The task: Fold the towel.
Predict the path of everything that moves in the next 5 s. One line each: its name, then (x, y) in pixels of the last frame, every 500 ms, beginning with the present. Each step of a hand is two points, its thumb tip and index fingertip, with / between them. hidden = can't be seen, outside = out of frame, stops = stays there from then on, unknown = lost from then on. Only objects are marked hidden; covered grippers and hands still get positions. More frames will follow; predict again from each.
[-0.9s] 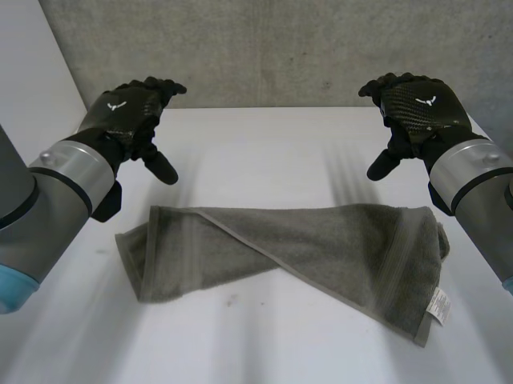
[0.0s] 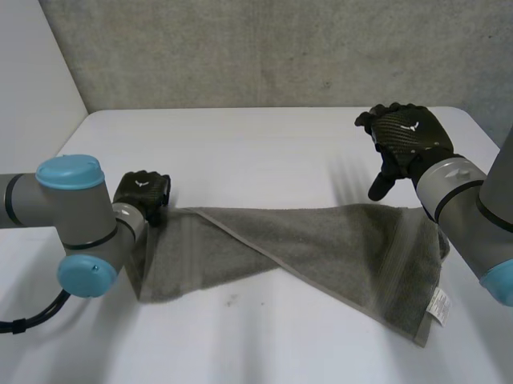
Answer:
gray towel: (298, 252) (290, 248) (285, 246) stops
left hand: (158, 219)/(165, 205) (151, 196)/(158, 182) (147, 183)/(154, 171) (148, 187)/(155, 175) (148, 188)/(155, 176) (148, 189)/(155, 177) (148, 190)/(155, 178) stops
right hand: (374, 196)/(358, 122) (367, 252)/(347, 180) (370, 311)/(346, 242) (386, 338)/(364, 277) (397, 314)/(378, 262) (402, 313)/(382, 264) (408, 332)/(385, 278) (410, 340)/(382, 279) (408, 345)/(381, 283) (407, 334)/(385, 275) (411, 308)/(393, 269)

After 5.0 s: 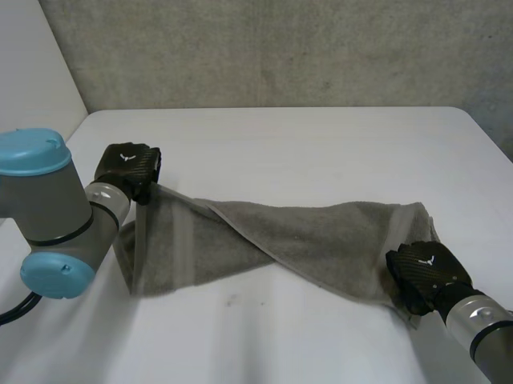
gray towel: (285, 245) (285, 246) (283, 244) (277, 236) (268, 223) (259, 210) (240, 185) (228, 180) (228, 177) (231, 177) (234, 178)
left hand: (149, 194)/(155, 182) (149, 194)/(155, 182) (150, 194)/(156, 183) (150, 183)/(158, 172) (150, 165)/(160, 154) (150, 147)/(162, 135) (137, 101)/(150, 92) (109, 86)/(122, 79) (114, 61)/(128, 53) (120, 52)/(134, 45) (124, 50)/(138, 42)
right hand: (411, 308)/(393, 269) (405, 322)/(387, 272) (406, 304)/(394, 275) (396, 291)/(385, 262) (379, 282)/(366, 238) (363, 274)/(347, 215) (359, 249)/(350, 207) (409, 228)/(403, 198) (383, 258)/(374, 200) (362, 262)/(355, 216) (350, 258)/(344, 234)

